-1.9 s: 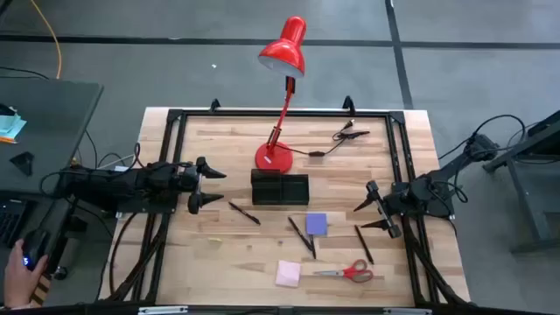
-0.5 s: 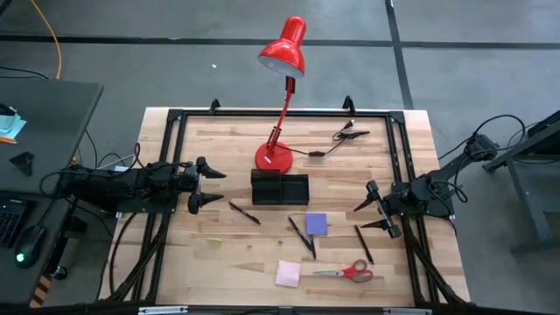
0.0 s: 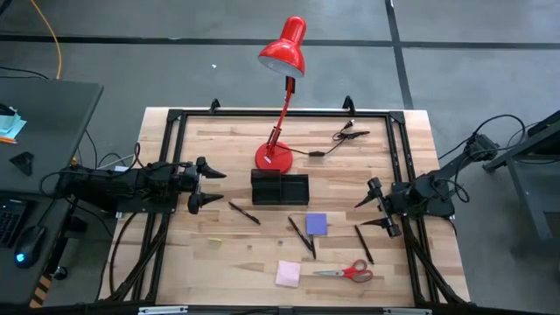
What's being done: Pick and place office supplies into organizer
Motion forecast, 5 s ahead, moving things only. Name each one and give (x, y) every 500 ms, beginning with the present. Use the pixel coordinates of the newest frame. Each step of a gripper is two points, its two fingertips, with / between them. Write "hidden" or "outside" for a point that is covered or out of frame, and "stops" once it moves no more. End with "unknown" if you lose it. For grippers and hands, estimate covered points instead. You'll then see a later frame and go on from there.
robot's right gripper: (363, 223)/(356, 207) (362, 203)/(355, 191) (346, 199)/(347, 193) (331, 216)/(337, 208) (349, 228)/(361, 220) (356, 233)/(369, 226) (354, 242)/(367, 236) (353, 245)/(364, 240) (354, 243)/(359, 240) (351, 235)/(354, 234) (350, 236)/(352, 235)

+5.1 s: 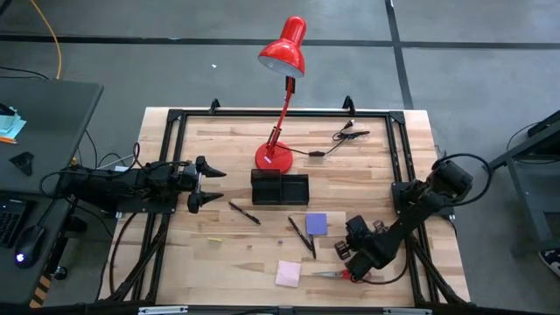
black pen 1: hidden hidden hidden (347, 227) (337, 210) (319, 192) (301, 178) (283, 169) (266, 167) (258, 173) (257, 173)
robot's right gripper: (350, 236)/(352, 235) (348, 233)/(349, 233) (344, 225)/(345, 225) (340, 216)/(340, 216) (330, 200)/(330, 200) (308, 184)/(309, 183) (292, 168)/(293, 167) (270, 159)/(271, 159) (254, 160)/(254, 160) (247, 166)/(247, 166) (246, 165)/(246, 165)

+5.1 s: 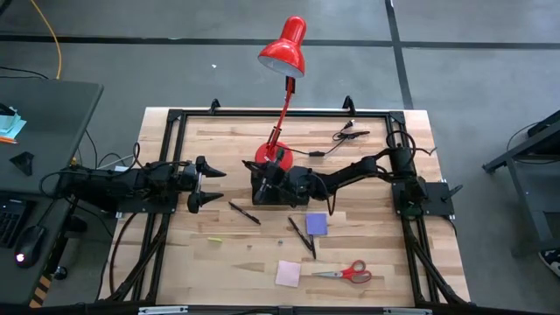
robot's right gripper: (246, 165)/(246, 164) (246, 168)/(247, 165) (247, 168)/(249, 163) (259, 180)/(262, 175) (279, 200)/(283, 196) (283, 214)/(287, 210) (282, 224)/(285, 221) (283, 231)/(287, 227) (289, 228)/(295, 224) (290, 229)/(296, 224) (293, 226)/(296, 224)

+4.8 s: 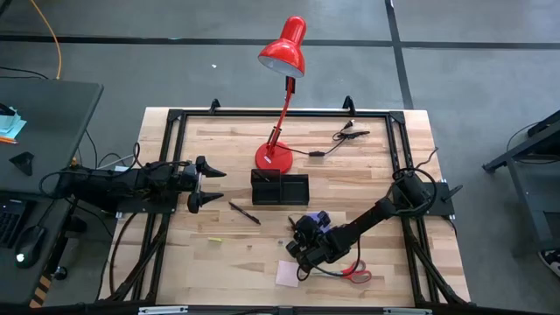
black pen 2: (300, 234) (300, 234) (298, 231) (287, 224) (273, 215) (253, 198) (246, 185) (267, 170) (261, 168) (260, 170) (262, 174)
robot's right gripper: (292, 227)/(296, 224) (294, 225)/(295, 225) (291, 223)/(291, 223) (275, 220)/(275, 219) (261, 202)/(261, 201) (244, 188)/(244, 187) (239, 185)/(240, 184) (260, 165)/(261, 164) (254, 161)/(255, 160) (249, 166)/(250, 164) (248, 171)/(250, 164)

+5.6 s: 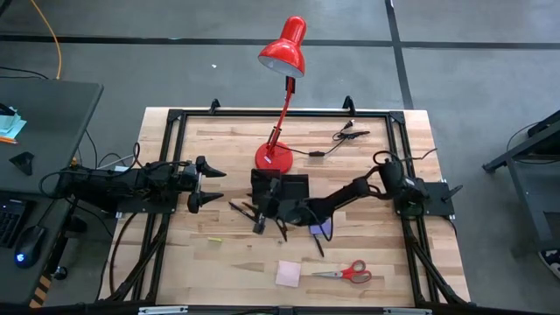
robot's right gripper: (243, 202)/(245, 196) (246, 218)/(249, 211) (246, 222)/(248, 215) (245, 219)/(248, 213) (244, 218)/(248, 212) (247, 214)/(250, 208) (249, 213)/(253, 207) (251, 211)/(254, 206) (251, 214)/(251, 213) (246, 223)/(246, 223) (251, 218)/(252, 216)

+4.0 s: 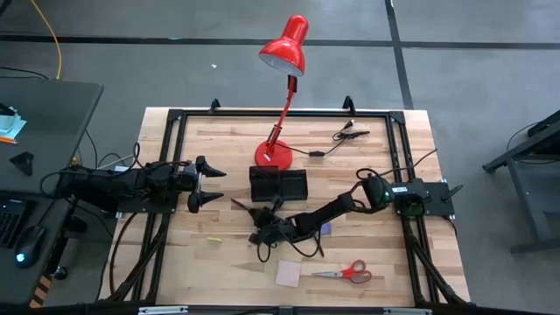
black pen 3: (248, 208) (248, 209) (248, 211) (261, 200) (277, 181) (272, 174) (270, 175) (267, 178) stops
robot's right gripper: (251, 214)/(251, 213) (246, 223)/(246, 223) (251, 218)/(252, 216) (267, 202)/(268, 201) (280, 183)/(280, 182) (279, 171)/(280, 170) (279, 175)/(280, 174) (276, 179)/(279, 176) (275, 179)/(279, 173) (289, 187)/(292, 182) (292, 184)/(292, 184)

